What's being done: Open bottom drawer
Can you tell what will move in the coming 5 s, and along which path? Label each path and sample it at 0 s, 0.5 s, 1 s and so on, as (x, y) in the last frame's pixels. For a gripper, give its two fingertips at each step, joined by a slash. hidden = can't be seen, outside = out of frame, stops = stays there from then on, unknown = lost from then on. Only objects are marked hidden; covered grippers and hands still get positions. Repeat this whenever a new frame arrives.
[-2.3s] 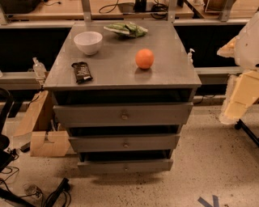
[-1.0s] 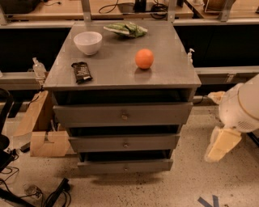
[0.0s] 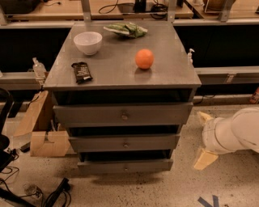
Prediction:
white gripper with yellow fingers: (198, 113)/(197, 168) (195, 117)/(193, 171) (186, 129)/(184, 179) (183, 139)/(180, 185) (179, 144)/(177, 187) (174, 147)/(174, 189) (166, 150)/(168, 191) (157, 152)/(159, 192) (146, 154)/(149, 192) (141, 154)/(143, 190) (139, 154)/(141, 189)

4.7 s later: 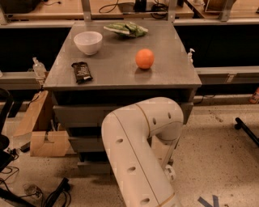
gray drawer with round knob: (125, 163) (125, 163) (125, 163) (125, 163) (125, 163) (125, 163) (125, 163) (126, 164) (126, 166) (126, 167) (126, 168)
white gripper with yellow fingers: (140, 154)/(142, 190) (138, 154)/(140, 189) (137, 153)/(138, 188) (133, 152)/(135, 185) (133, 152)/(134, 181) (134, 153)/(134, 177) (134, 156)/(135, 175) (135, 160)/(135, 177) (135, 164)/(136, 182) (135, 167)/(136, 184) (136, 168)/(136, 186)

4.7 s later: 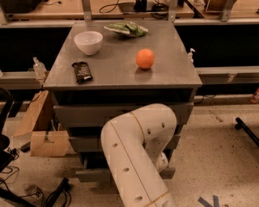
gray drawer with round knob: (126, 167) (126, 169) (126, 169) (126, 170) (126, 170) (126, 171) (126, 171) (126, 172) (126, 173) stops
white gripper with yellow fingers: (135, 167)/(136, 184) (136, 169)/(136, 186) (137, 171)/(137, 188) (138, 171)/(138, 189) (138, 171)/(138, 189) (138, 173)/(139, 191) (139, 174)/(139, 192) (139, 175)/(140, 193) (140, 177)/(140, 194) (141, 179)/(141, 196) (141, 181)/(142, 198)

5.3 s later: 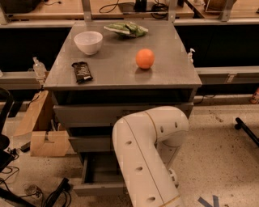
white gripper with yellow fingers: (142, 182)/(142, 199) (143, 184)/(143, 202) (144, 187)/(144, 204) (145, 189)/(145, 205) (145, 189)/(146, 205) (146, 190)/(147, 205) (146, 190)/(147, 205) (146, 190)/(147, 205) (146, 190)/(147, 205) (146, 186)/(147, 205) (145, 173)/(146, 201)

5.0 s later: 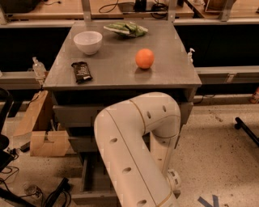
white gripper with yellow fingers: (145, 173)/(146, 201) (151, 165)/(153, 196) (159, 160)/(162, 195) (161, 159)/(164, 194) (154, 159)/(156, 192) (143, 158)/(145, 188) (134, 158)/(135, 184) (130, 159)/(131, 182) (129, 163)/(131, 182) (131, 170)/(133, 187) (133, 178)/(135, 192)

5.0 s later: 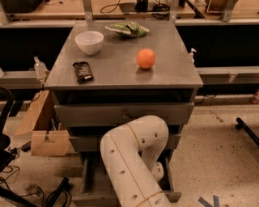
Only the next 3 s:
white gripper with yellow fingers: (133, 178)/(135, 192) (134, 180)/(135, 195) (134, 183)/(136, 198) stops

